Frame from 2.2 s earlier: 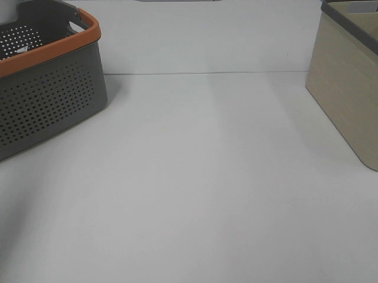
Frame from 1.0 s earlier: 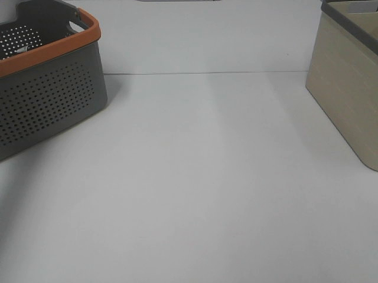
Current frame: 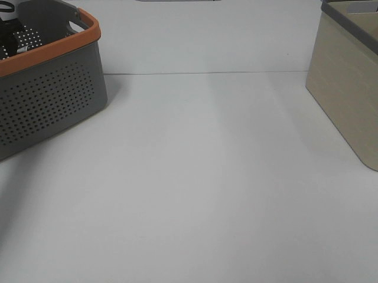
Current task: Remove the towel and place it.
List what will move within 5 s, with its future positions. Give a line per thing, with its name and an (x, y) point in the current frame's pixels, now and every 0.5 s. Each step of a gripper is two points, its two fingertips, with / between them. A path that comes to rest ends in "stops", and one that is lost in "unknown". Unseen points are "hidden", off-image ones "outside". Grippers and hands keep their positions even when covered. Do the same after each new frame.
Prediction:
dark grey towel: (15, 71) (15, 71) (15, 71) (15, 71) (7, 63) (7, 45) (7, 22) (39, 8) (92, 1) (156, 17) (163, 55)
left gripper: (14, 57)/(0, 62) (8, 60)/(0, 64) (2, 64)/(0, 65) outside outside outside outside outside outside outside outside

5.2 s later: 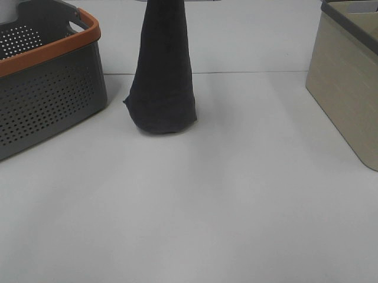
dark grey towel: (164, 71) (167, 91) (180, 89) (190, 92) (188, 107) (187, 103) (187, 100) (187, 97) (187, 96) (187, 95) (169, 94)
right gripper: outside outside outside (353, 141)/(360, 133) (291, 130)/(312, 114) (208, 153)/(219, 131) (176, 150)/(188, 133) (143, 147)/(157, 135) (133, 147)/(144, 139) (142, 149)/(146, 144) (158, 149)/(158, 146)

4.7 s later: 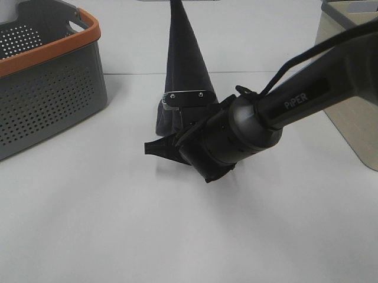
dark grey towel: (187, 94) (160, 93) (132, 92) (175, 84) (216, 53) (221, 63) (213, 89) (205, 115) (203, 126) (201, 133) (201, 134)
left gripper: outside outside outside outside outside outside outside (135, 114)/(133, 111) (133, 120)/(127, 113) (130, 128)/(119, 115) (129, 125)/(118, 113)
right gripper: (145, 149)/(146, 146) (165, 149)/(164, 146) (184, 150)/(181, 145) (243, 100)/(238, 96) outside outside outside (288, 179)/(264, 157) (288, 183)/(265, 164) (287, 188)/(267, 173) (290, 171)/(267, 159)

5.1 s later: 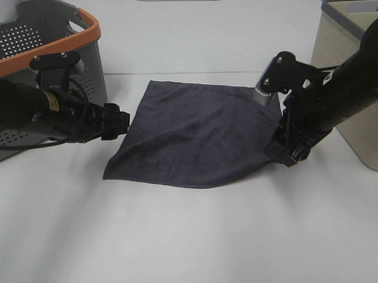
left gripper: (128, 124)/(118, 112) (132, 34)/(124, 56) (85, 5)/(37, 6) outside outside outside outside outside outside outside outside
right gripper: (291, 164)/(267, 153) (262, 79)/(258, 52) (319, 24)/(282, 30) (376, 7)/(335, 11) outside outside outside outside outside outside outside

